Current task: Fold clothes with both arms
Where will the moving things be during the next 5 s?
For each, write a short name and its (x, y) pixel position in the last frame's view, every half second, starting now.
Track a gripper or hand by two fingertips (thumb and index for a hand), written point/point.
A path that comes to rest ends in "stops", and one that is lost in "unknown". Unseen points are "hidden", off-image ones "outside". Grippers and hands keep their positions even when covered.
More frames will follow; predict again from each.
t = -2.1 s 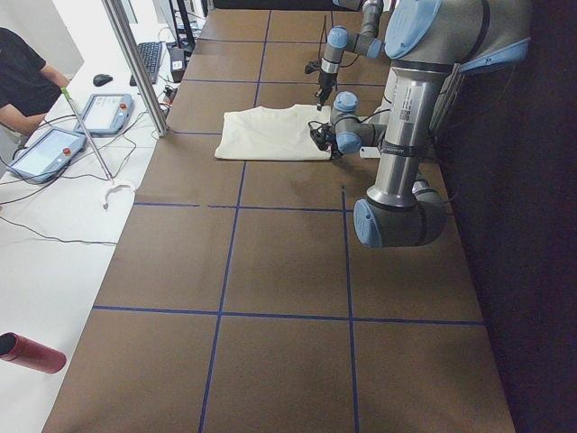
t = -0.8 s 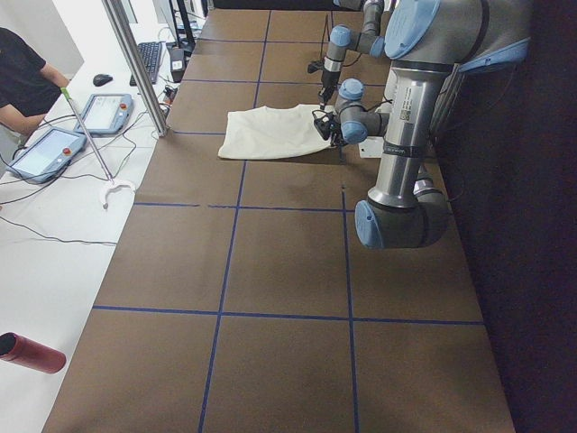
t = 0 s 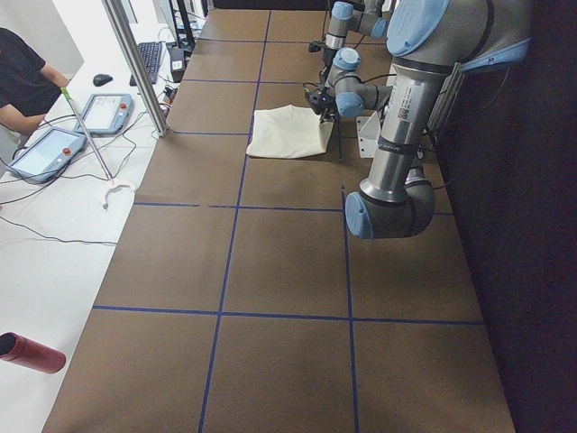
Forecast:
cream cloth garment: (289, 131) (280, 133) (275, 133) (272, 131) stops
human hand on the right: (66, 88)/(69, 87) (66, 88)/(69, 87) (66, 88)/(69, 87) (66, 88)/(69, 87) (66, 88)/(69, 87) (66, 88)/(69, 87) (72, 86)/(76, 85) (87, 83)/(91, 80) (101, 80)/(107, 74) (105, 83)/(112, 77) (106, 85)/(114, 79)
robot's left gripper: (321, 121)/(320, 121) (288, 128)/(287, 128) (271, 131)/(271, 131) (257, 133)/(257, 132) (257, 143)/(255, 134) (258, 146)/(257, 139) (258, 144)/(257, 138) (257, 136)/(257, 135) (257, 136)/(257, 136) (259, 137)/(259, 137) (261, 127)/(261, 127)
robot's right gripper: (322, 93)/(323, 93) (291, 99)/(292, 99) (275, 103)/(276, 103) (267, 105)/(267, 105) (264, 105)/(264, 104) (249, 97)/(255, 93) (257, 95)/(268, 90) (281, 112)/(283, 110) (260, 115)/(260, 115) (226, 98)/(226, 98) (228, 70)/(228, 70)

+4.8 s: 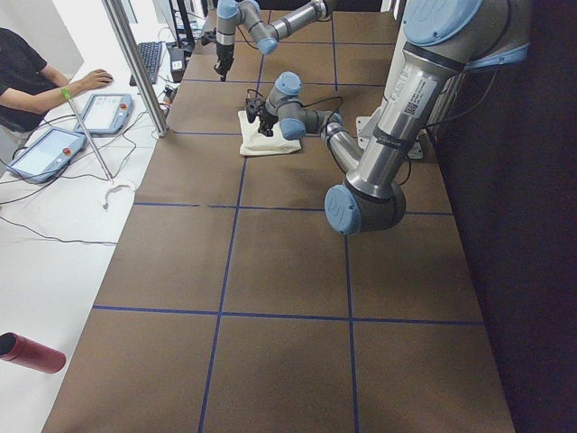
robot's left gripper: (260, 133)/(260, 133) (262, 125)/(262, 125) (270, 119)/(270, 119) (262, 125)/(262, 125) (233, 133)/(233, 133) (237, 142)/(238, 142) (246, 147)/(247, 139) (249, 149)/(249, 142) (250, 147)/(250, 145) (250, 143)/(250, 143) (248, 142)/(248, 142)
robot's right gripper: (223, 83)/(223, 83) (232, 64)/(232, 64) (235, 62)/(235, 62) (236, 62)/(236, 62) (236, 62)/(236, 62) (239, 62)/(239, 61) (243, 60)/(245, 59) stops

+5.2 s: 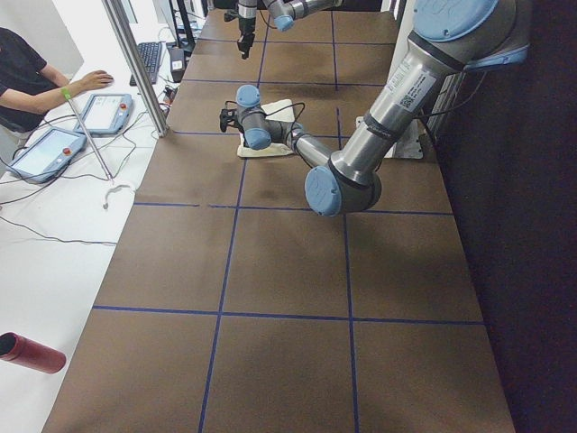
human hand on the right: (106, 85)/(114, 79) (107, 85)/(114, 80) (107, 84)/(114, 79) (104, 82)/(111, 76) (102, 80)/(108, 74) (85, 83)/(89, 79) (66, 87)/(70, 86) stops
robot's left gripper: (248, 144)/(248, 144) (247, 149)/(247, 148) (240, 169)/(241, 157) (239, 194)/(243, 181) (231, 231)/(239, 214) (219, 273)/(233, 247) (266, 318)/(275, 285) (273, 307)/(284, 276) (281, 304)/(290, 274) (286, 305)/(293, 275) (287, 306)/(293, 276)
robot's right gripper: (244, 60)/(246, 58) (244, 60)/(246, 58) (248, 56)/(251, 54) (259, 42)/(261, 40) (268, 25)/(271, 18) (282, 14)/(284, 8) (288, 13)/(289, 7) stops

